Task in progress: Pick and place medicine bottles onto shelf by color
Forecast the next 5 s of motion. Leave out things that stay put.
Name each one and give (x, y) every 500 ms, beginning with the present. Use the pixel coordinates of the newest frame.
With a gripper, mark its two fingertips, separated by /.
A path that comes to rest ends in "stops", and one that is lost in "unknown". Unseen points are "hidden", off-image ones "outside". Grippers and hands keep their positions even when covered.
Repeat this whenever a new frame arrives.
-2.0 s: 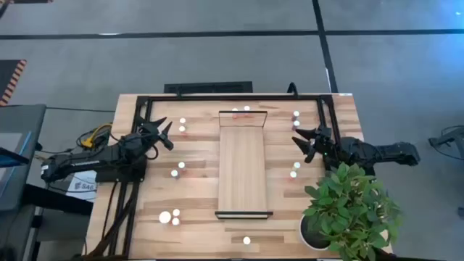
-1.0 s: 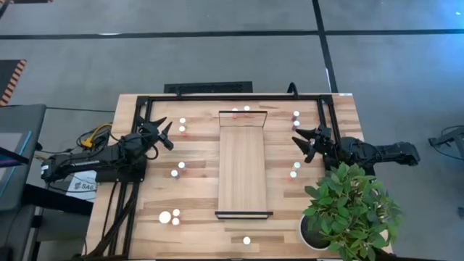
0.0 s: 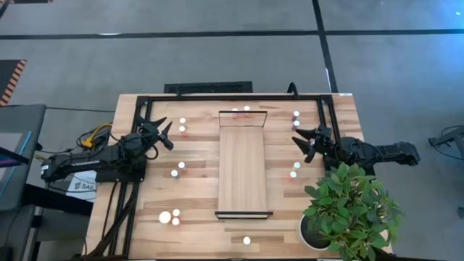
robot's left gripper: (167, 118)/(172, 122) (167, 118)/(172, 122) (175, 125)/(177, 126) (174, 125)/(175, 124) (171, 122)/(173, 121) (177, 127)/(179, 128) (175, 117)/(178, 120) (183, 119)/(192, 123) (176, 128)/(186, 132) (177, 125)/(187, 128) (178, 129)/(188, 131)

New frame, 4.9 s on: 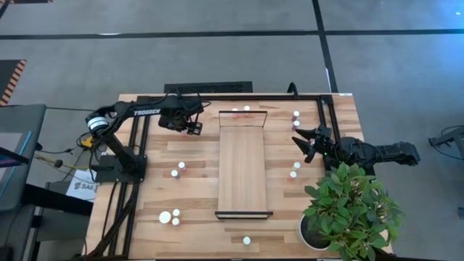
robot's left gripper: (178, 129)/(188, 132) (179, 128)/(185, 130) (181, 129)/(185, 130) (188, 123)/(192, 125) (205, 129)/(207, 133) (229, 140)/(231, 144) (239, 140)/(240, 144) (240, 134)/(241, 138) (241, 134)/(242, 138) stops

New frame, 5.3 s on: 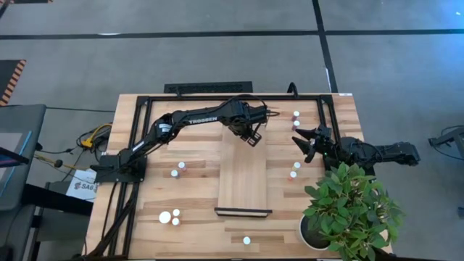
robot's left gripper: (240, 131)/(244, 134) (238, 130)/(242, 133) (238, 132)/(241, 135) (237, 132)/(242, 136) (236, 125)/(243, 132) (211, 108)/(218, 115) (182, 119)/(190, 123) (178, 117)/(187, 120) (181, 117)/(189, 119) (182, 123)/(190, 126) (180, 130)/(189, 129)

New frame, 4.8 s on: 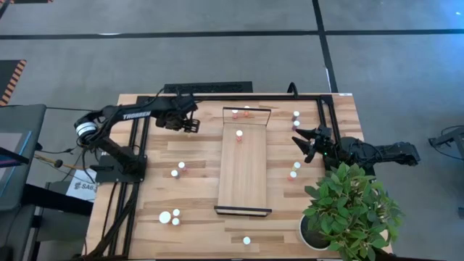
yellow medicine bottle: (184, 130) (187, 131) hidden hidden hidden hidden hidden hidden (238, 138) (240, 141) (234, 139)
robot's left gripper: (178, 128)/(187, 129) (181, 131)/(189, 128) (181, 133)/(189, 128) (179, 134)/(186, 129) (180, 134)/(186, 130) (184, 130)/(187, 129) (189, 113)/(192, 113) (207, 116)/(210, 117) (234, 133)/(236, 136) (242, 141)/(244, 144) (232, 139)/(233, 142)

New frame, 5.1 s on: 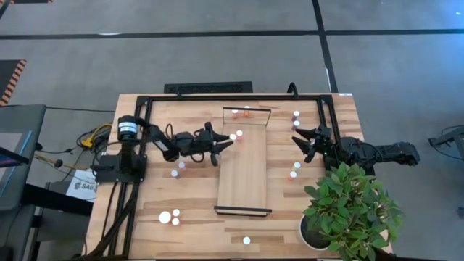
yellow medicine bottle: (233, 138) (230, 133) (231, 133) (231, 131) (232, 130) (234, 129) (233, 129) (231, 129) (228, 130) stops
robot's left gripper: (232, 138)/(233, 141) (229, 132)/(229, 136) (229, 131)/(230, 134) (229, 129)/(229, 132) (231, 127)/(231, 130) (233, 128)/(234, 131) (233, 127)/(233, 131) (232, 127)/(233, 131) (230, 130)/(230, 134) (229, 128)/(229, 134) (228, 120)/(229, 128)

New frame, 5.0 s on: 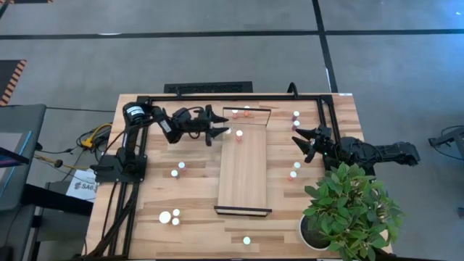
robot's left gripper: (228, 120)/(229, 128) (224, 123)/(224, 130) (222, 124)/(223, 132) (223, 134)/(223, 142) (222, 135)/(223, 143) (224, 135)/(225, 143) (224, 134)/(225, 142) (224, 135)/(225, 142) (224, 136)/(225, 140) (215, 128)/(216, 132) (190, 134)/(192, 138)

